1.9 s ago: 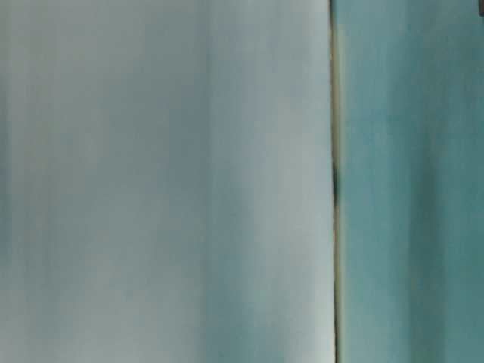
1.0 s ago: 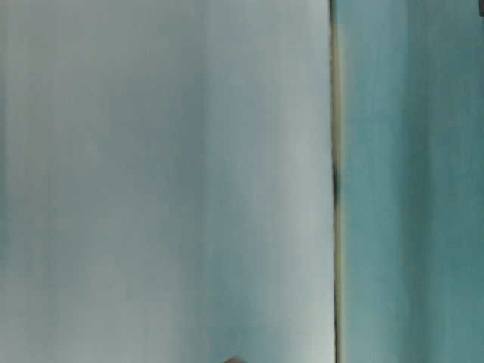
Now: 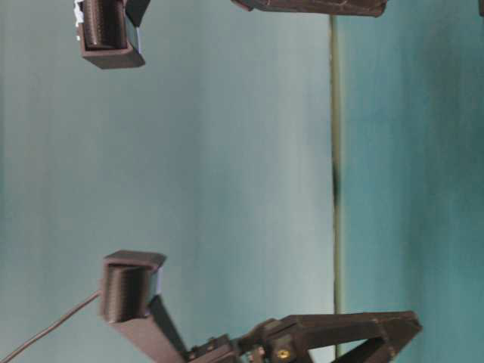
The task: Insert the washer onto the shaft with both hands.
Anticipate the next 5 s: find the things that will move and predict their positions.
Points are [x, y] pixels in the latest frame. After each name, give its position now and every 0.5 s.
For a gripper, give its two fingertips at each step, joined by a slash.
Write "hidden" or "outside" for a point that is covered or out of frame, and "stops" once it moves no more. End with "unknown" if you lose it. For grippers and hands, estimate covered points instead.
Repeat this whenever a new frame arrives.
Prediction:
left gripper: [419, 325]/[411, 315] [437, 314]/[430, 304] [456, 303]/[448, 293] [468, 303]/[458, 291] [476, 310]/[461, 296] [482, 318]/[464, 300] [482, 320]/[470, 301] [482, 322]/[476, 303] [482, 321]/[481, 302] [482, 319]/[482, 301] [482, 315]/[482, 300]
right gripper: [384, 2]/[380, 11] [410, 1]/[405, 8] [435, 0]/[430, 6] [448, 3]/[443, 9] [451, 9]/[448, 17] [455, 15]/[452, 24] [462, 13]/[459, 22] [469, 12]/[466, 20] [475, 10]/[472, 19] stops

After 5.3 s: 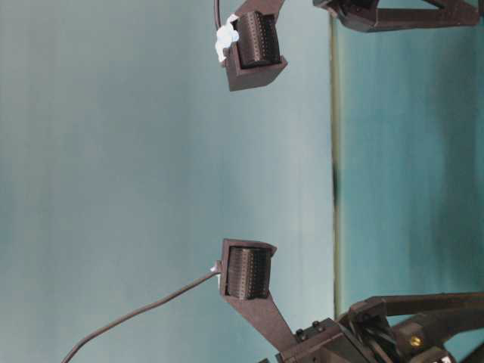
threaded steel shaft: hidden hidden hidden hidden [396, 82] [402, 95] [411, 116] [410, 133] [396, 145] [383, 154] [375, 159]
silver ring washer: hidden hidden hidden hidden [393, 268] [375, 254] [355, 233] [355, 216] [352, 202] [353, 194] [356, 190]
left gripper: [482, 310]/[482, 299] [482, 299]/[482, 293] [482, 299]/[482, 293] [450, 287]/[445, 280] [416, 275]/[406, 267] [382, 255]/[372, 248] [362, 231]/[352, 226] [362, 212]/[352, 207] [358, 197]/[350, 194] [359, 189]/[351, 186] [362, 184]/[354, 182]
right gripper: [480, 10]/[476, 19] [482, 8]/[482, 14] [482, 8]/[482, 14] [456, 30]/[452, 35] [429, 52]/[420, 56] [427, 76]/[416, 78] [437, 98]/[426, 99] [437, 116]/[426, 116] [423, 131]/[412, 130] [409, 143]/[398, 141] [399, 152]/[389, 149]

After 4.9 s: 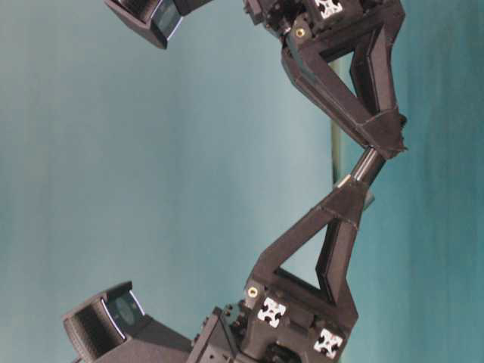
threaded steel shaft: [374, 160] [381, 157] [383, 157] [386, 159] [388, 161] [389, 161] [393, 159] [393, 159] [396, 157] [406, 153] [410, 151]
silver ring washer: [355, 192] [361, 181] [375, 170] [386, 165] [384, 164] [385, 162] [390, 161] [391, 160] [394, 159] [403, 155] [407, 153]
left gripper: [361, 186]/[353, 184] [367, 174]/[359, 171] [379, 161]/[371, 161] [388, 155]/[382, 156] [401, 155]/[381, 156] [417, 176]/[387, 177] [431, 211]/[400, 212] [431, 241]/[401, 237] [437, 256]/[405, 249] [442, 262]/[409, 255] [442, 262]/[409, 255]
right gripper: [397, 152]/[387, 149] [407, 153]/[397, 148] [410, 155]/[401, 150] [412, 155]/[403, 150] [413, 154]/[404, 149] [413, 152]/[404, 148] [416, 150]/[406, 146] [417, 150]/[407, 146] [420, 148]/[410, 144] [429, 143]/[419, 139] [433, 141]/[422, 138]

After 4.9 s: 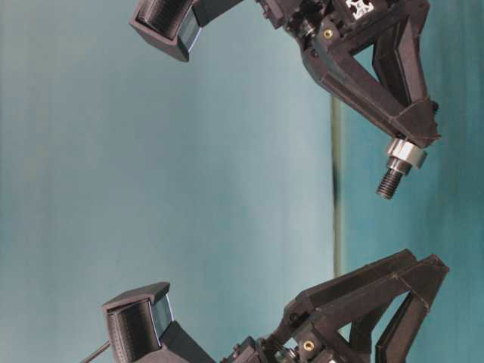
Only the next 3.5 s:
left gripper: [442, 262]/[409, 255] [442, 262]/[409, 255] [442, 262]/[409, 255] [442, 262]/[409, 255] [442, 262]/[409, 255] [442, 262]/[409, 255] [426, 259]/[394, 251] [413, 256]/[383, 249]

